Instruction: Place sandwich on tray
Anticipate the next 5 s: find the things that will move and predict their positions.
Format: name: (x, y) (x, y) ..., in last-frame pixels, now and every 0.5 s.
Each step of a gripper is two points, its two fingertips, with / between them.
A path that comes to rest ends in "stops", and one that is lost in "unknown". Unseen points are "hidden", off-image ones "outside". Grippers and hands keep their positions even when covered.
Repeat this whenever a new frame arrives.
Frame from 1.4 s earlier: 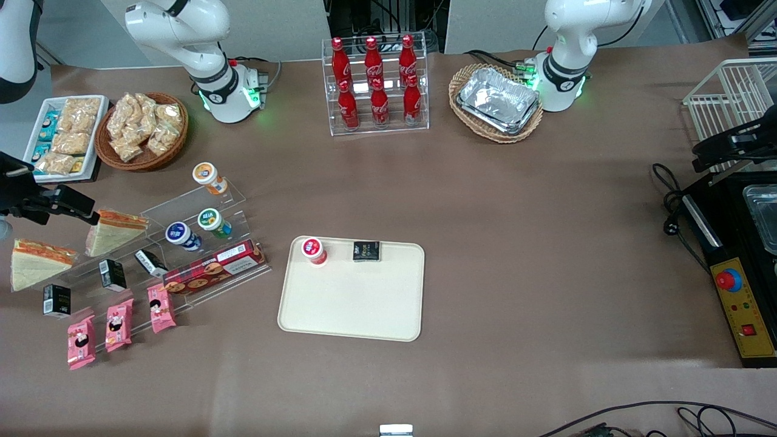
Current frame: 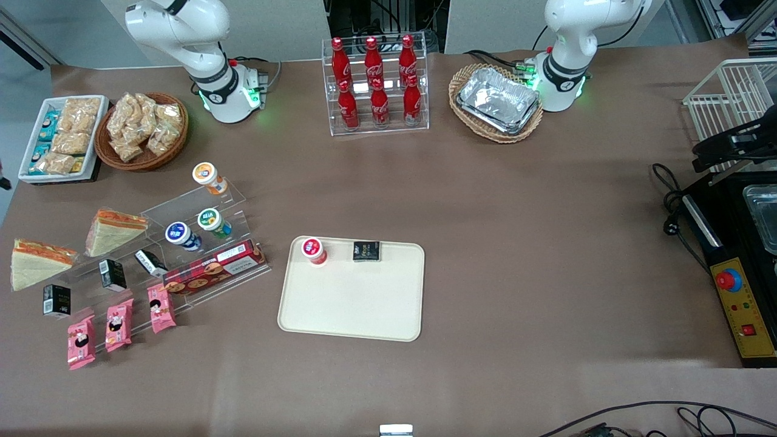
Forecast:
wrapped triangular sandwich: (38, 262) (38, 262) (38, 262) (38, 262) (38, 262) (38, 262) (38, 262) (38, 262) (37, 260) (22, 267) (26, 271)
gripper: outside/(10, 187) outside outside outside outside outside/(4, 227) (18, 266)/(24, 234) (26, 270)/(31, 239) (26, 266)/(29, 247) (13, 270)/(16, 262) (8, 270)/(12, 263)

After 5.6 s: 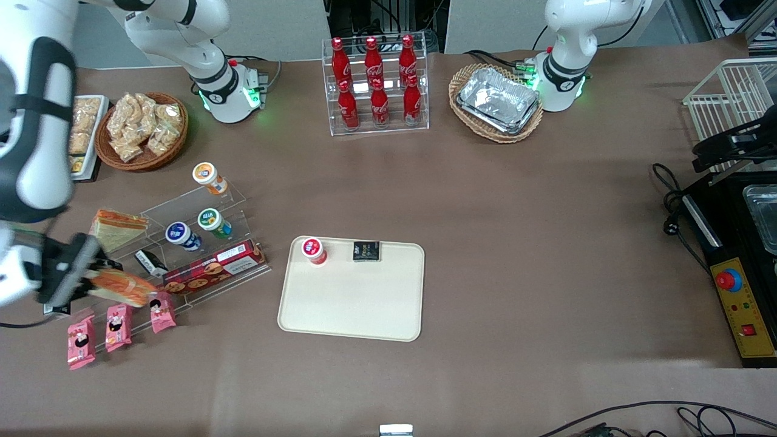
wrapped triangular sandwich: (119, 286) (221, 286) (313, 285) (339, 290) (352, 296) stops
gripper: (111, 284)/(116, 276) (219, 280)/(223, 272) (306, 281)/(309, 274) (342, 286)/(345, 280) (349, 289)/(351, 283) (347, 307)/(353, 290) (342, 314)/(355, 281) (297, 300)/(319, 263) (202, 254)/(241, 228) (71, 203)/(119, 195) (31, 200)/(76, 199)

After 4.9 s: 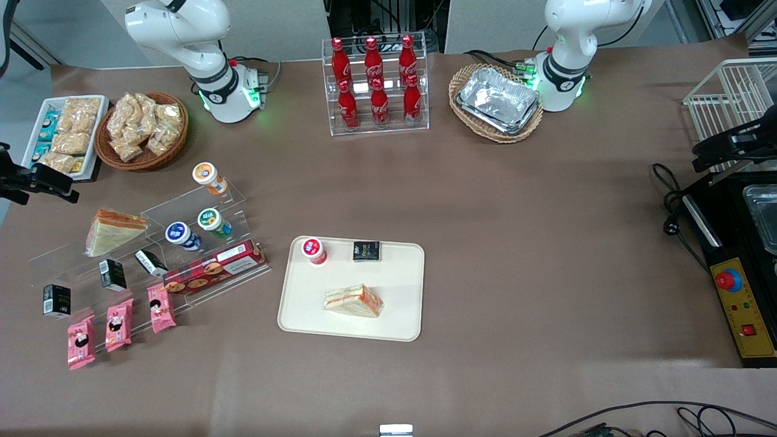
gripper: (31, 200)/(76, 199) (30, 190)/(74, 187) (32, 180)/(77, 177) (26, 181)/(72, 177) (28, 190)/(74, 187) (32, 195)/(77, 192) (42, 199)/(86, 196) (70, 203)/(114, 195) (70, 198)/(115, 190) (67, 185)/(112, 183) (54, 184)/(98, 183)

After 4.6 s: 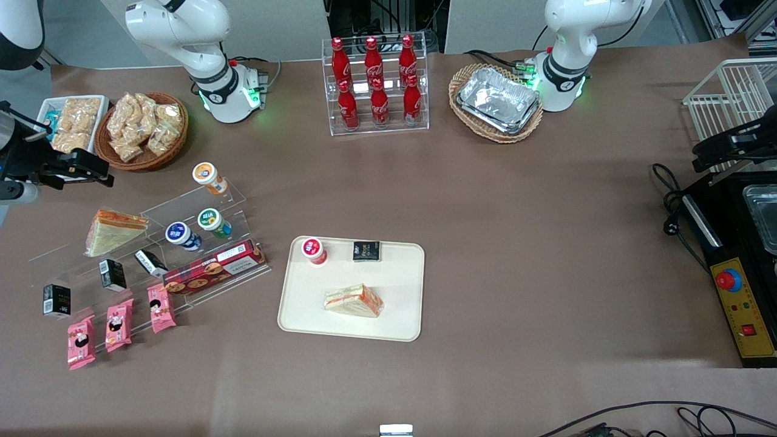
gripper: (66, 185)/(111, 182) (54, 184)/(98, 183) (53, 184)/(98, 184) (52, 185)/(96, 185) (45, 185)/(90, 185) stops

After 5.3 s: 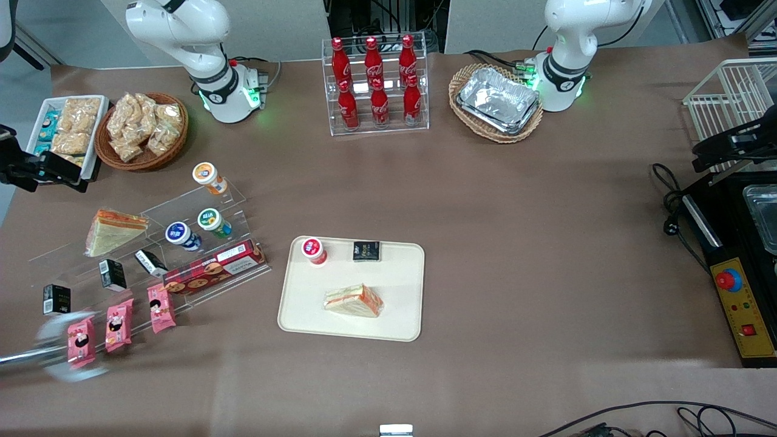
small red and white bottle: (313, 250) (313, 250) (314, 250) (333, 256) (345, 259) (348, 259) (349, 259) (353, 258) (362, 257) (374, 255) (374, 255)
small black box: (365, 251) (365, 251) (365, 251) (368, 251) (370, 251) (371, 251) (372, 251) (375, 251) (387, 252) (397, 256) (397, 256)
green-handled grabber tool: (51, 352) (149, 277) (155, 280) (149, 284) (150, 289) (160, 297) (171, 299) (173, 292) (175, 295) (174, 304) (183, 278)

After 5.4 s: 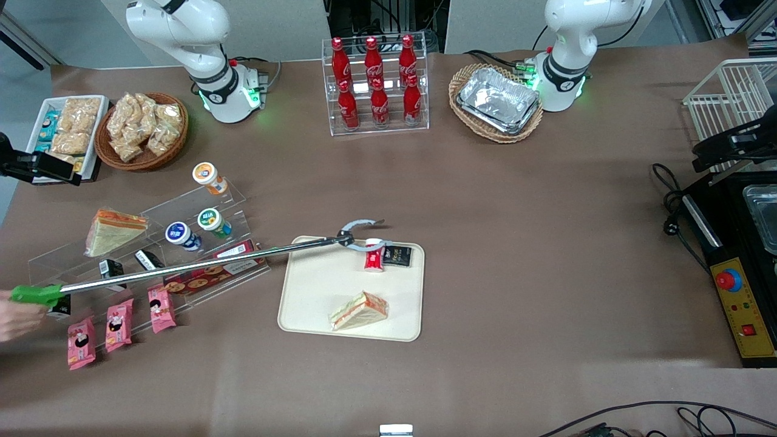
small red and white bottle: (374, 255) (344, 263) (325, 271) (327, 271) (336, 268) (347, 267) (349, 270) (346, 268) (322, 270) (282, 278) hidden
green-handled grabber tool: (197, 265) (174, 266) (160, 270) (160, 278) (168, 280) (171, 286) (172, 297) (174, 302) (163, 305) (143, 310) hidden
gripper: (36, 178)/(79, 181) (35, 177)/(78, 180) (35, 178)/(77, 181) (40, 178)/(81, 182) (28, 182)/(69, 187) (22, 183)/(64, 185) (17, 186)/(59, 187) (17, 186)/(60, 187) (16, 187)/(58, 188) stops

